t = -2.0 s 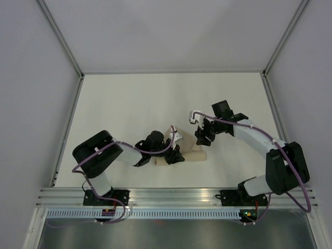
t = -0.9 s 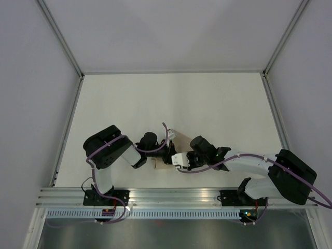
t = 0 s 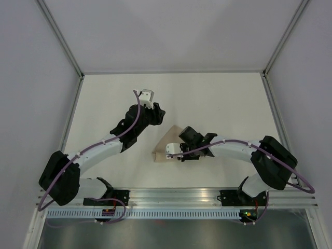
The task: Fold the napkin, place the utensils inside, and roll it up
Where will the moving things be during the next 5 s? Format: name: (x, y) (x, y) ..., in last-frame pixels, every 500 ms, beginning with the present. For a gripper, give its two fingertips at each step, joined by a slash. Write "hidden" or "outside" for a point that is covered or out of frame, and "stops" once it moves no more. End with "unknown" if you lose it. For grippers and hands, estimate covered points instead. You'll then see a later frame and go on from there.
beige cloth napkin: (177, 148) (178, 148) (178, 147) (181, 153) (183, 156) (183, 156) (187, 150) stops
robot's left gripper: (158, 110)/(165, 111) (141, 99)/(152, 101) (164, 122)/(172, 131) (176, 150)/(181, 161) (178, 153)/(181, 166) (184, 160)/(185, 162) (188, 159)/(188, 159) (191, 156)/(191, 156) stops
robot's right gripper: (188, 158)/(188, 155) (188, 157)/(188, 155) (188, 158)/(188, 156) (189, 163)/(190, 162) (190, 164)/(191, 164) (191, 164)/(191, 163) (191, 153)/(193, 148) (199, 135)/(203, 128) (204, 146)/(208, 135) (196, 159)/(197, 147) (195, 156)/(195, 153)

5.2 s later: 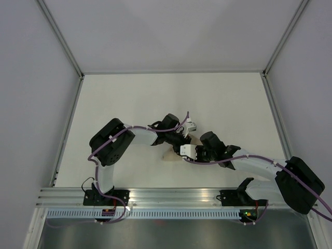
robot's left gripper: (190, 154)/(192, 157) (177, 139)/(181, 143) (155, 119)/(162, 123) (170, 135)/(177, 145) (182, 146)/(187, 159) (183, 145)/(186, 154) (185, 148)/(186, 152) (186, 147)/(187, 151) stops
robot's right gripper: (195, 156)/(195, 153) (193, 156)/(193, 153) (192, 154)/(191, 151) (191, 153)/(191, 151) (191, 152)/(191, 151) (191, 152)/(191, 151) (192, 152)/(192, 151) (194, 148)/(195, 143) (200, 139)/(202, 131) (198, 156)/(199, 144) (192, 154)/(192, 144)

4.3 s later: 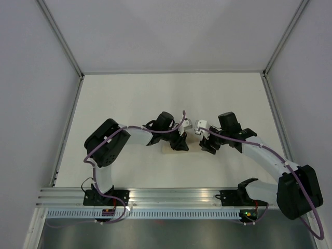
beige cloth napkin: (187, 146) (186, 146) (186, 146) (185, 146) (185, 143) (184, 141) (184, 140) (184, 140) (185, 139) (188, 140) (189, 141)
robot's left gripper: (187, 148)/(188, 150) (187, 148)/(188, 150) (187, 147)/(188, 150) (174, 133)/(180, 139) (154, 120)/(164, 125) (169, 131)/(178, 141) (179, 137)/(184, 150) (182, 138)/(185, 147) (185, 141)/(185, 141) (187, 143)/(187, 143) (188, 143)/(188, 143)
robot's right gripper: (201, 149)/(204, 138) (193, 155)/(194, 144) (192, 148)/(192, 145) (191, 149)/(191, 146) (189, 145)/(189, 142) (188, 143)/(188, 141) (188, 142)/(188, 141) (188, 142)/(188, 140) (188, 142)/(189, 139) (192, 140)/(194, 134) (202, 135)/(206, 126)

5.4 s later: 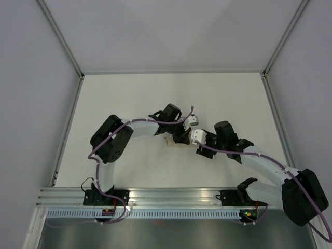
beige cloth napkin: (190, 143) (190, 146) (189, 149) (189, 149) (188, 147) (188, 145) (188, 144) (188, 143) (188, 142) (189, 142) (191, 141)
robot's left gripper: (189, 144)/(189, 144) (189, 147)/(189, 147) (188, 151)/(188, 151) (183, 145)/(186, 148) (166, 118)/(173, 123) (154, 120)/(162, 125) (170, 135)/(177, 145) (183, 139)/(187, 150) (185, 137)/(188, 147) (188, 142)/(188, 144) (188, 141)/(189, 143)
robot's right gripper: (199, 152)/(201, 140) (193, 151)/(194, 139) (194, 153)/(194, 145) (194, 152)/(194, 148) (194, 151)/(194, 147) (193, 147)/(193, 144) (192, 146)/(192, 144) (192, 146)/(193, 144) (193, 146)/(193, 144) (193, 146)/(193, 143) (197, 132)/(200, 126)

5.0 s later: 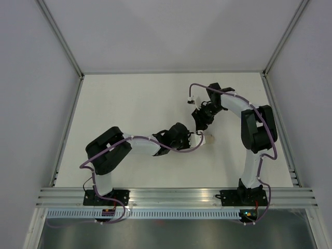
beige cloth napkin: (190, 141) (194, 139) (194, 137) (196, 135) (198, 133) (201, 132) stops
robot's left gripper: (188, 141)/(189, 143) (192, 140)/(193, 142) (194, 138)/(195, 139) (197, 137)/(198, 138) (198, 134)/(203, 136) (200, 133)/(206, 135) (200, 132)/(207, 135) (199, 132)/(206, 135) (197, 133)/(206, 136) (197, 132)/(206, 135) (196, 130)/(205, 133)
robot's right gripper: (197, 132)/(200, 126) (212, 125)/(214, 123) (214, 136)/(215, 136) (212, 137)/(212, 137) (207, 128)/(207, 128) (205, 123)/(205, 123) (204, 122)/(204, 122) (204, 121)/(204, 121) (204, 121)/(204, 121) (204, 120)/(204, 120) (206, 118)/(206, 118)

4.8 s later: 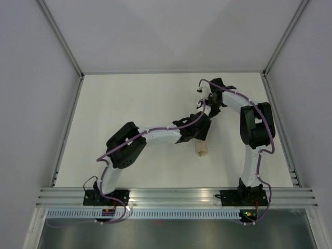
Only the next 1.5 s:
robot's left gripper: (196, 131)/(205, 134) (196, 124)/(205, 127) (172, 109)/(183, 112) (154, 110)/(167, 114)
robot's right gripper: (205, 119)/(205, 119) (208, 114)/(208, 114) (219, 102)/(221, 101) (235, 96)/(240, 94)

